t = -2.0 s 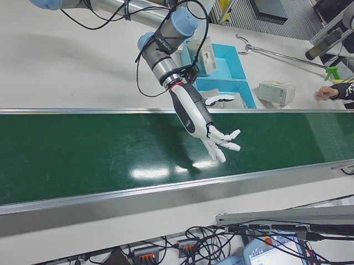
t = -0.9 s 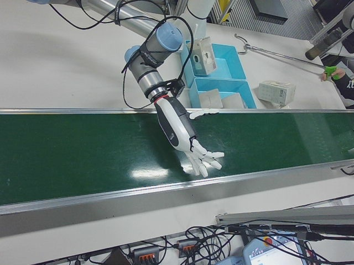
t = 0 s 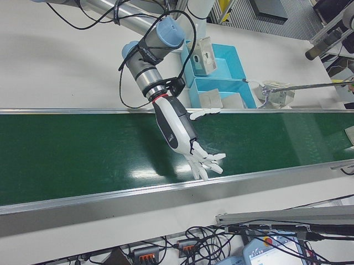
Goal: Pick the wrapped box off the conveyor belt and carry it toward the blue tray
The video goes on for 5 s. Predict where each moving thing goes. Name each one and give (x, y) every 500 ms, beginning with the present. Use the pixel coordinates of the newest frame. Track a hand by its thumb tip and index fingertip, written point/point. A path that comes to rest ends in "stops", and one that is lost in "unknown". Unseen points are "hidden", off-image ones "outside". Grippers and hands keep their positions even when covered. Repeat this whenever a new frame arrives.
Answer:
large plastic-wrapped box: (352, 134) (351, 134) (350, 133) (348, 132) (344, 132) (340, 131) (337, 131) (333, 131) (329, 131) (324, 131) (318, 132)
white printed box: (202, 56) (202, 56) (202, 56) (202, 56) (202, 56) (202, 56) (202, 56) (202, 56) (202, 56) (204, 57) (214, 62)
small pale box: (235, 104) (267, 103) (300, 102) (327, 101) stops
small pale box: (211, 102) (211, 102) (211, 102) (212, 101) (218, 92) (241, 89) (291, 94) (334, 98) stops
reacher tool with green handle: (307, 87) (311, 82) (315, 77) (316, 74) (302, 81) (294, 82) (296, 70) (295, 61) (281, 62) (273, 63) (275, 64)
white five-fingered robot hand: (220, 110)/(225, 155) (222, 109)/(227, 154) (224, 108)/(229, 152) (225, 107)/(231, 151) (224, 107)/(230, 152) (223, 108)/(229, 153) (223, 109)/(229, 153) (223, 109)/(229, 153) (226, 106)/(234, 152) (228, 105)/(236, 151) (226, 109)/(235, 153)
human hand: (350, 85)/(349, 91) (349, 82)/(348, 89) (348, 80)/(348, 87) (348, 78)/(347, 86) (346, 84)/(344, 94) (346, 85)/(343, 95) (346, 78)/(342, 87) (345, 73)/(340, 81) (335, 79)/(331, 87) (329, 81)/(326, 89) (331, 76)/(327, 84)

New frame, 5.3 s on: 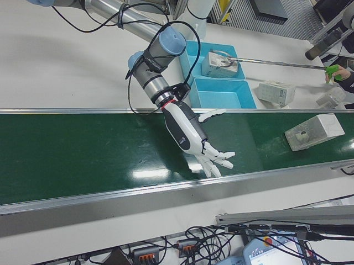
large plastic-wrapped box: (314, 132) (307, 132) (300, 133) (293, 133) (286, 133) (278, 134) (270, 134) (261, 134) (253, 135) (245, 135) (236, 135)
white printed box: (220, 66) (214, 64) (209, 63) (205, 61) (205, 62) (205, 63) (205, 63) (207, 59) (213, 49) (238, 55) (280, 74)
reacher tool with green handle: (277, 64) (279, 62) (281, 60) (282, 58) (278, 59) (273, 60) (274, 60) (275, 57) (276, 54) stops
white five-fingered robot hand: (226, 111)/(235, 153) (225, 111)/(234, 155) (224, 112)/(233, 157) (223, 112)/(233, 158) (222, 113)/(231, 159) (221, 114)/(229, 159) (221, 114)/(229, 159) stops
human hand: (332, 73)/(327, 81) (334, 67)/(329, 75) (337, 61)/(331, 69) (339, 56)/(332, 65) (336, 57)/(329, 66) (334, 57)/(326, 67) (335, 57)/(329, 67) (334, 58)/(330, 69) (328, 63)/(324, 72) (325, 65)/(323, 70) (326, 66)/(324, 63)

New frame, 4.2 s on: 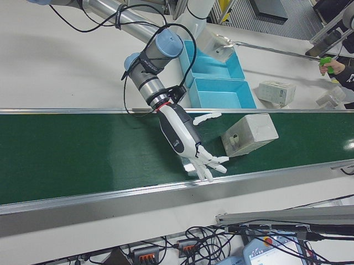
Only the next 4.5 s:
large plastic-wrapped box: (249, 135) (241, 135) (232, 135) (227, 132) (243, 115) (259, 98) (273, 82) (276, 69) (279, 56) (261, 82)
white printed box: (215, 45) (257, 64) (299, 83) (332, 97) (329, 91) (326, 86) (323, 81) (323, 82) (322, 83) (317, 85)
small pale box: (329, 102) (325, 104) (322, 106) (320, 107) stops
small pale box: (334, 98) (333, 99) (332, 100) (333, 101) (336, 100) (340, 100) (343, 99) (341, 100) (340, 100) (337, 99)
white five-fingered robot hand: (221, 114)/(228, 158) (220, 115)/(227, 159) (218, 116)/(226, 160) (219, 115)/(228, 156) (234, 104)/(244, 137) (248, 93)/(260, 117) (260, 82)/(274, 98) (262, 69)/(277, 86) (264, 56)/(280, 74) (267, 51)/(282, 71)
human hand: (325, 65)/(322, 74) (325, 65)/(323, 67) (326, 66)/(325, 60) (327, 68)/(326, 57) (329, 74)/(327, 69) (330, 79)/(328, 81) (332, 84)/(328, 91) (331, 84)/(327, 91) (330, 84)/(327, 91) (327, 82)/(328, 90)

